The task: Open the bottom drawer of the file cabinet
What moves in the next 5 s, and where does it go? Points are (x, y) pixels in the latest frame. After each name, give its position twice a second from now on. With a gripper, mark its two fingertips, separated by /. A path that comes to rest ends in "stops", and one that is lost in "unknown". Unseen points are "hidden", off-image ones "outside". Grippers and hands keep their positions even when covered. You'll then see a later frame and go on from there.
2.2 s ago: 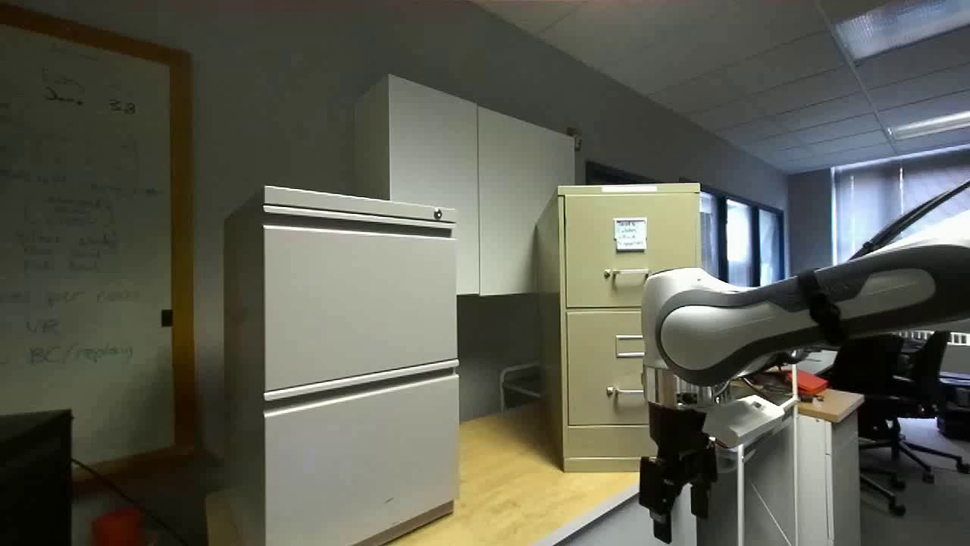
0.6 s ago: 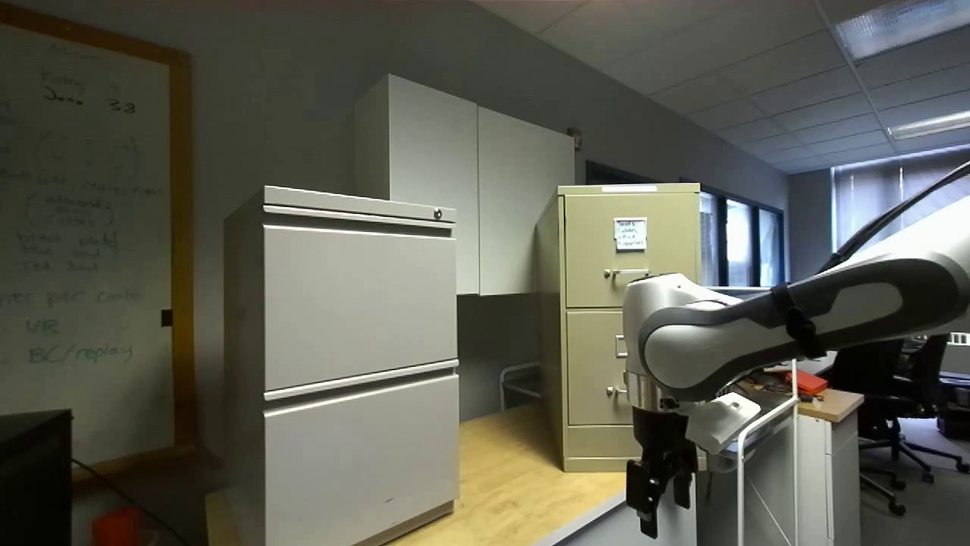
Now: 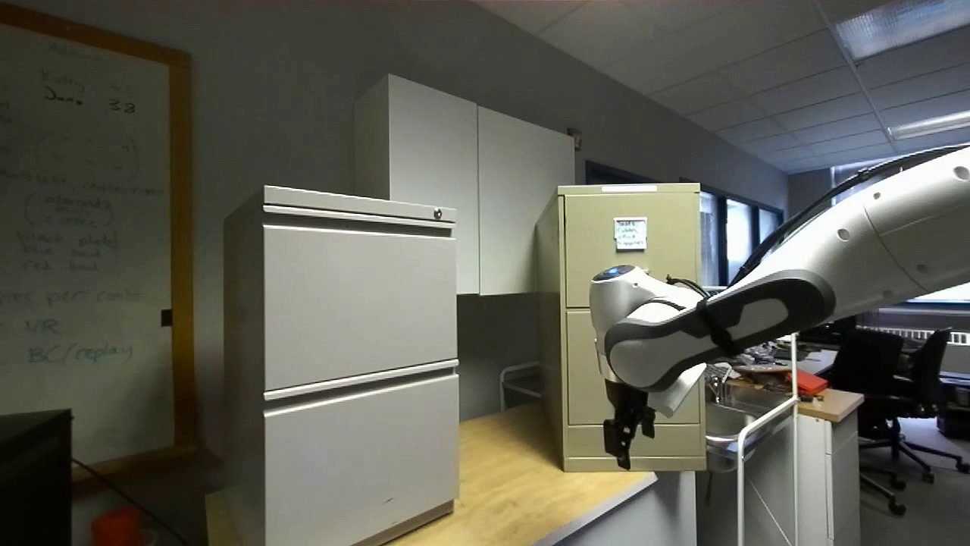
gripper: (649, 436)/(627, 465) (647, 399)/(629, 425) (632, 380)/(615, 405) (633, 385)/(617, 411) (630, 395)/(614, 424) (637, 389)/(622, 418) (643, 374)/(628, 402) (635, 377)/(619, 404) (636, 390)/(621, 418) (636, 394)/(624, 417) (636, 396)/(632, 403)

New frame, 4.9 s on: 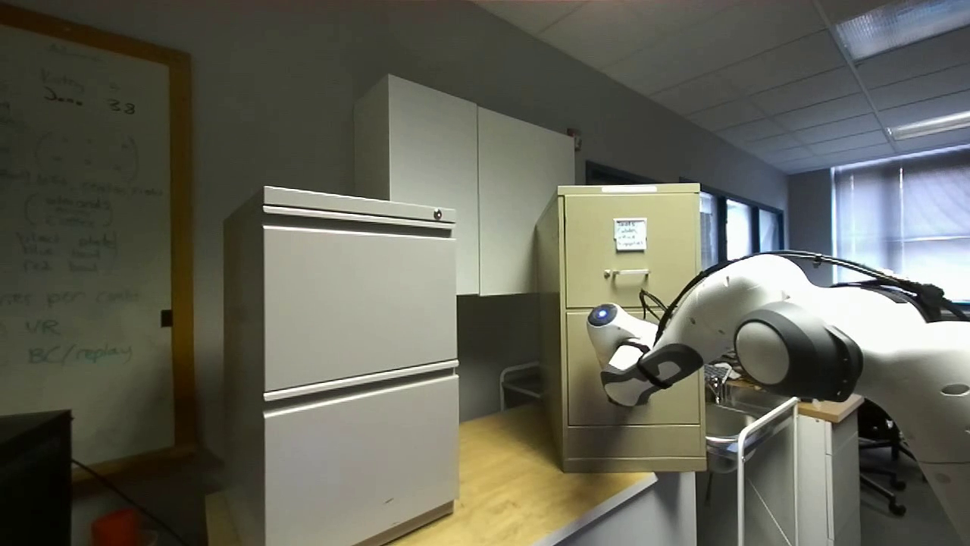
beige file cabinet drawer: (634, 367) (634, 367) (634, 368) (637, 372) (644, 378) (651, 384) (660, 392) (668, 399) (674, 405) stops
gripper: (636, 395)/(631, 405) (636, 396)/(633, 402) (635, 397)/(632, 403) (639, 402)/(636, 408) (646, 409)/(643, 415) (658, 420)/(656, 427) (674, 436)/(674, 444) (684, 446)/(683, 455) (687, 450)/(687, 459) (691, 454)/(690, 473) (692, 455)/(690, 494)

